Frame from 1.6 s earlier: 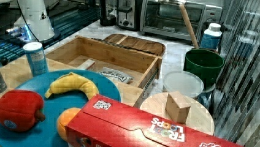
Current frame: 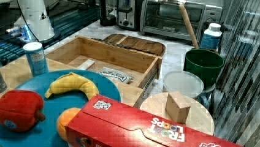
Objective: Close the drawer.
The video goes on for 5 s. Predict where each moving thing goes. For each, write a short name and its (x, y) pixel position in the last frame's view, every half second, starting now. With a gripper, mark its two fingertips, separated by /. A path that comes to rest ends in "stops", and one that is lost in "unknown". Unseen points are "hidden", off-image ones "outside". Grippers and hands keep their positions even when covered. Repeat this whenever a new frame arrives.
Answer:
wooden drawer with black handle: (105, 66) (105, 66) (105, 66) (105, 66) (104, 67) (101, 69) (92, 78) (82, 86) (72, 94) (65, 100) (65, 100)
black robot gripper: outside outside (131, 39)/(133, 40) (124, 44)/(125, 45) (120, 47)/(122, 47) (117, 49)/(119, 50) (111, 56)/(113, 57) (105, 64)/(107, 64) (98, 70)/(101, 71) (93, 74)/(96, 75) (93, 75)/(96, 75)

